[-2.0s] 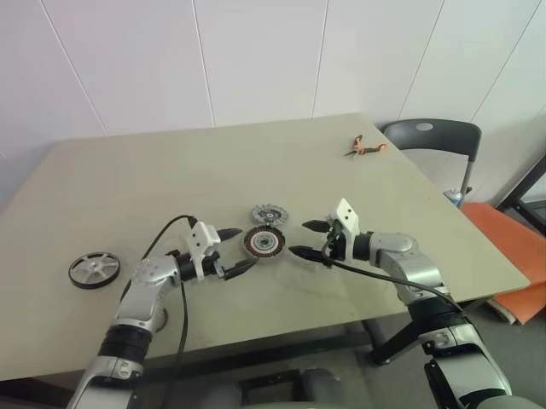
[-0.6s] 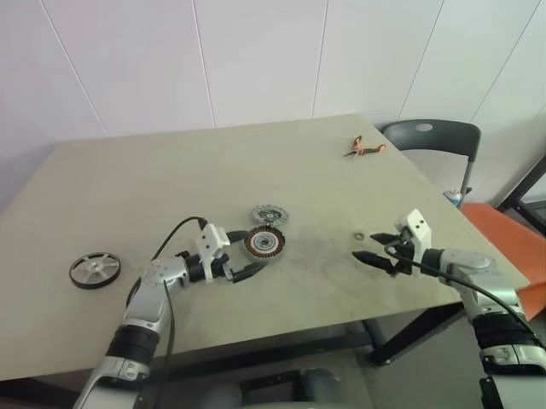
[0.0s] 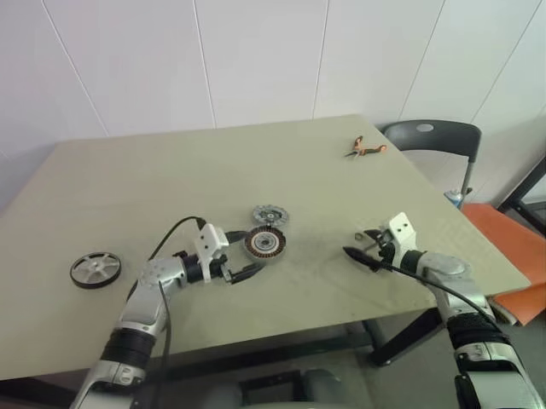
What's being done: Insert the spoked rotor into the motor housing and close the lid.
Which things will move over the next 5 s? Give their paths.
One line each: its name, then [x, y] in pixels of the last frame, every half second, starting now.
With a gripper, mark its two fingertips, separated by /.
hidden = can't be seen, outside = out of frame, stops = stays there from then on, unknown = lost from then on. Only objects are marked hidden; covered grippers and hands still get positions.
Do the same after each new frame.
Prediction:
small metal ring: [359, 236] [359, 236] hidden hidden hidden hidden hidden hidden [263, 241] [263, 241] hidden
left gripper: [250, 233]/[266, 263] [253, 233]/[268, 267] [248, 229]/[264, 261] [237, 224]/[256, 253] [226, 228]/[245, 255] [219, 229]/[239, 255] [221, 227]/[241, 253] [222, 225]/[242, 252] [224, 226]/[243, 253] stops
right gripper: [363, 231]/[343, 248] [366, 228]/[344, 241] [350, 234]/[340, 241] [312, 228]/[309, 232] [282, 234]/[278, 239] [263, 238]/[260, 243] [264, 237]/[260, 243] [264, 235]/[261, 241] [263, 227]/[262, 233] [266, 234]/[264, 239] [263, 235]/[261, 241]

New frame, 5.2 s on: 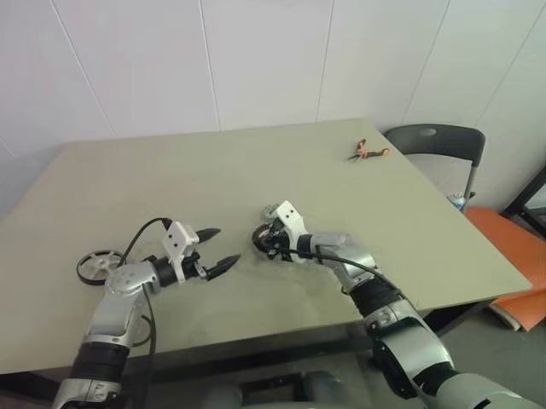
spoked rotor: [102, 268] [95, 270] stops
left gripper: [221, 230]/[241, 255] [221, 230]/[240, 255] [220, 231]/[240, 256] [220, 230]/[239, 256] [206, 234]/[228, 255] [140, 265]/[159, 279] [80, 296]/[85, 320] [86, 274]/[88, 292] [92, 252]/[91, 264] [88, 256]/[88, 265] [86, 259]/[87, 267]
right gripper: [262, 236]/[259, 241] [261, 235]/[259, 238] [265, 234]/[264, 238] [261, 230]/[260, 233] [256, 226]/[255, 229] [253, 225]/[252, 227] [252, 223]/[251, 226] [254, 223]/[253, 225] stops

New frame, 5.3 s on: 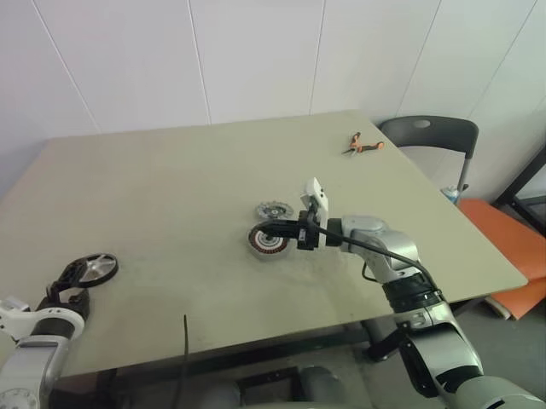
spoked rotor: [92, 270] [116, 257] [146, 241] [177, 224] [241, 203] [271, 227] [275, 232] [277, 230] [281, 231] [276, 234] [273, 240]
left gripper: [85, 262]/[86, 268] [107, 252]/[108, 258] [134, 243]/[136, 248] [162, 233]/[164, 239] [224, 208]/[225, 212] [253, 227]/[253, 231] [257, 230]/[258, 234] [259, 228]/[260, 233] [264, 229]/[264, 233] [262, 229]/[263, 238] [236, 244]/[236, 248]
right gripper: [258, 225]/[257, 228] [260, 223]/[259, 226] [264, 221]/[263, 224] [267, 219]/[266, 222] [296, 215]/[295, 217] [304, 216]/[303, 218] [321, 253]/[320, 256] [320, 256]/[320, 259] [319, 256]/[319, 259] [315, 251]/[314, 254] [317, 248]/[317, 250]

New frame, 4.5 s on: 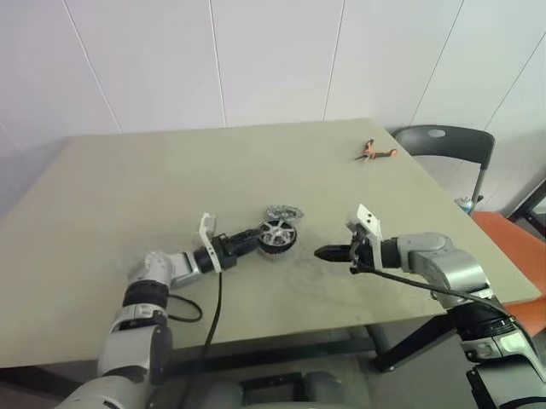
spoked rotor: [276, 234] [273, 240] [281, 241] [280, 241] [278, 240] [279, 241] [280, 241] [281, 241] [281, 241] [286, 237] [287, 244]
round motor housing: [276, 241] [273, 244] [281, 245] [280, 244] [278, 244] [279, 244] [280, 244] [281, 245] [281, 245] [286, 240] [287, 247]
grey motor lid: [284, 214] [282, 215] [290, 214] [290, 214] [288, 216] [288, 215] [288, 215] [288, 215] [288, 215] [306, 214] [317, 216]
left gripper: [262, 229]/[263, 238] [236, 244]/[236, 248] [261, 215]/[267, 223] [285, 230]/[286, 233] [278, 240]/[279, 243] [256, 243]/[257, 246] [234, 246]/[236, 249] [232, 249]/[233, 252] [236, 255]/[237, 257] stops
right gripper: [315, 251]/[314, 254] [317, 248]/[317, 250] [322, 244]/[322, 247] [322, 248]/[322, 251] [317, 245]/[316, 248] [314, 252]/[313, 255] [312, 259]/[309, 262] [310, 258]/[307, 261] [305, 259]/[303, 262] [298, 252]/[295, 256] [292, 258]/[290, 262]

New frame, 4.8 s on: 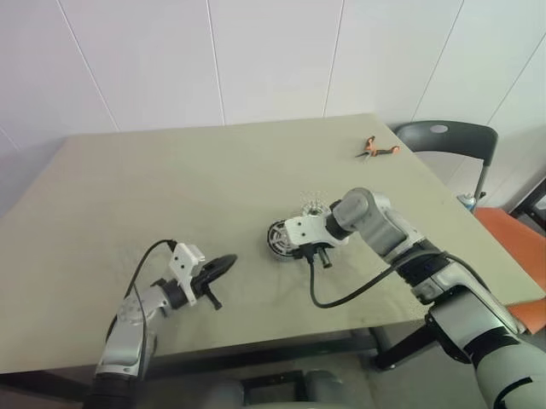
spoked rotor: [288, 238] [285, 253] [282, 254] [283, 254] [285, 254] [286, 254] [286, 254] [282, 254] [274, 254] [274, 256] hidden
round motor housing: [288, 241] [285, 256] [282, 257] [283, 257] [285, 257] [286, 257] [285, 257] [282, 258] [274, 258] [274, 259] [280, 261]
grey motor lid: [317, 216] hidden hidden hidden hidden [323, 242] [322, 243] [318, 238] [310, 226] [301, 225] [289, 246]
left gripper: [236, 255]/[237, 257] [237, 261]/[238, 263] [235, 265]/[236, 268] [250, 252]/[251, 254] [264, 238]/[265, 241] [279, 234]/[280, 237] [287, 245]/[287, 248] [282, 254]/[282, 258] [278, 244]/[278, 247] [259, 223]/[259, 225] [245, 221]/[246, 223]
right gripper: [294, 251]/[292, 255] [289, 268]/[288, 272] [286, 268]/[284, 273] [301, 262]/[299, 266] [315, 256]/[314, 259] [324, 252]/[323, 255] [324, 250]/[323, 253] [322, 245]/[321, 248] [315, 237]/[314, 241] [308, 239]/[305, 245] [308, 236]/[300, 249]

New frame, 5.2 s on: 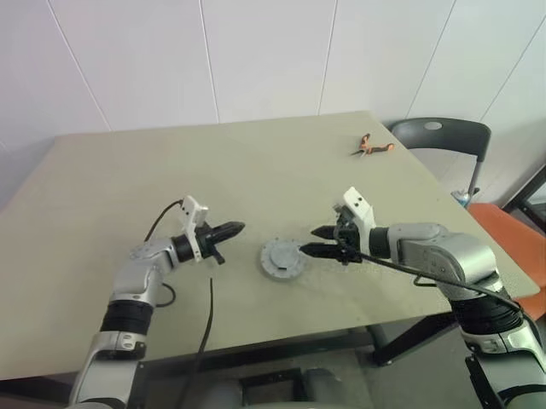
grey motor lid: [282, 258] [284, 258] [281, 256] [285, 262] [285, 262] [285, 262] [285, 262] [284, 262] [282, 260] [277, 254] [276, 249]
left gripper: [244, 223]/[245, 226] [252, 218]/[253, 221] [222, 236]/[238, 261] [219, 240]/[236, 265] [222, 241]/[240, 266] [225, 242]/[243, 268] [227, 245]/[241, 265] [228, 249]/[238, 263] [230, 254]/[234, 258] [229, 255]/[230, 257] [234, 254]/[235, 256]
right gripper: [311, 232]/[299, 248] [294, 220]/[282, 238] [278, 233]/[273, 255] [276, 245]/[276, 268] [282, 242]/[282, 270] [287, 239]/[289, 272] [283, 240]/[286, 273] [280, 243]/[282, 274] [276, 243]/[277, 273] [273, 238]/[270, 263] [274, 231]/[270, 256]

